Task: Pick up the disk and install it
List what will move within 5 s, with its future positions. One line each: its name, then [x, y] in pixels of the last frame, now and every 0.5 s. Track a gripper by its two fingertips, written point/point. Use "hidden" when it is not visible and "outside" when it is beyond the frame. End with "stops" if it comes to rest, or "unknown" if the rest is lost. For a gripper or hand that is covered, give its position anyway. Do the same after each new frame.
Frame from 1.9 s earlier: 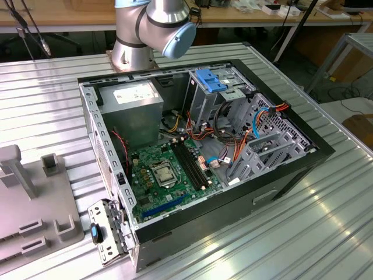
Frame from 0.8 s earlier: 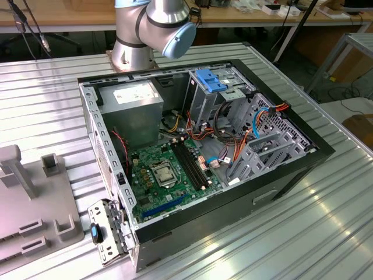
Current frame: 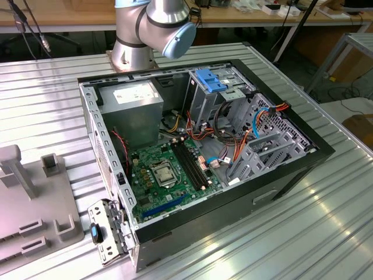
hard disk in blue caddy: hidden hidden hidden hidden hidden [1, 81] [2, 77] [5, 71] [7, 66] [10, 59] [13, 51]

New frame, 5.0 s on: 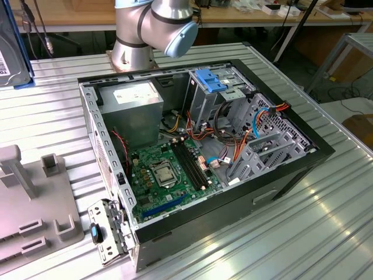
hard disk in blue caddy: [13, 51] [16, 48] [19, 45] [23, 44] [26, 42] [31, 41] [37, 40] [44, 39] [55, 38] [70, 37] [84, 36]
gripper: outside outside outside outside outside outside outside outside/[7, 2] outside/[27, 2] outside/[45, 2] outside/[62, 2]

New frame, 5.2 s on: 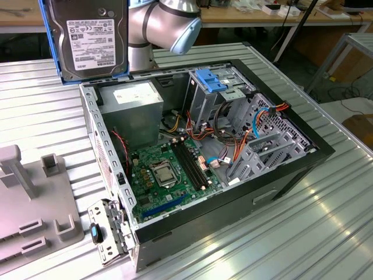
hard disk in blue caddy: [90, 36] [103, 35] [112, 34] [124, 34] [133, 33] [141, 33] [148, 34] [156, 34] [163, 35] [168, 40] [173, 45]
gripper: outside/[67, 2] outside/[82, 2] outside/[95, 2] outside/[108, 2] outside/[119, 2] outside/[130, 3] outside/[139, 3] outside/[145, 4] outside/[153, 5] [152, 1]/[160, 9] [159, 8]/[167, 16]

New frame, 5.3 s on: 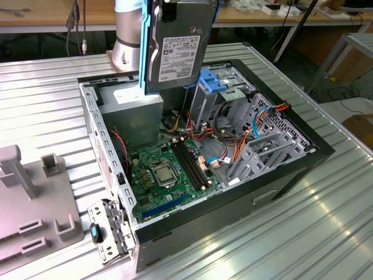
hard disk in blue caddy: [177, 48] [185, 57] [193, 62] [200, 62] [207, 62] [211, 62] [211, 62] [211, 62] [213, 62] [216, 63] [218, 63]
gripper: [162, 12]/[171, 21] [172, 25]/[182, 35] [181, 28]/[191, 38] [199, 30]/[209, 39] [199, 30]/[210, 40] [199, 30]/[210, 40] [199, 30]/[210, 40] [199, 30]/[210, 39] [202, 30]/[213, 39] [204, 31]/[214, 40] [207, 31]/[217, 40]

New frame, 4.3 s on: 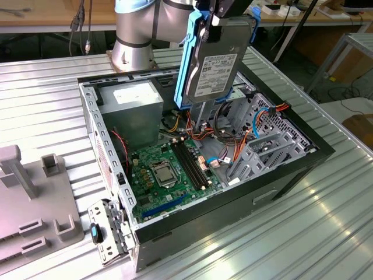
hard disk in blue caddy: [215, 63] [217, 63] [220, 64] [223, 67] [226, 69] [229, 71] [229, 70] [232, 71] [236, 74] [240, 76] [245, 77]
gripper: [203, 31]/[214, 40] [205, 31]/[215, 40] [209, 31]/[220, 40] [212, 33]/[223, 42] [216, 37]/[227, 47] [219, 39]/[230, 50] [217, 37]/[228, 49] [222, 38]/[233, 50] [227, 44]/[238, 55] [230, 45]/[241, 56] [236, 47]/[247, 58]

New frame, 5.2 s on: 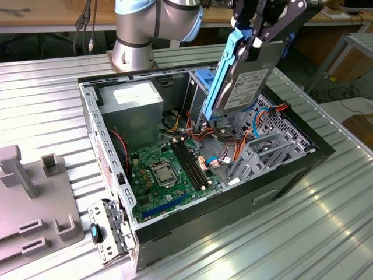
hard disk in blue caddy: [247, 78] [256, 83] [265, 90] [274, 93] [283, 96] [287, 102] [289, 106] [289, 109] [288, 111] [287, 113] [283, 120]
gripper: [240, 47]/[251, 58] [252, 53]/[264, 64] [262, 62]/[274, 74] [274, 64]/[286, 75] [286, 68]/[298, 78] [290, 77]/[303, 88] [294, 83]/[305, 94] [292, 86]/[304, 97] [291, 89]/[303, 100] [291, 90]/[302, 101] [286, 101]/[296, 111]

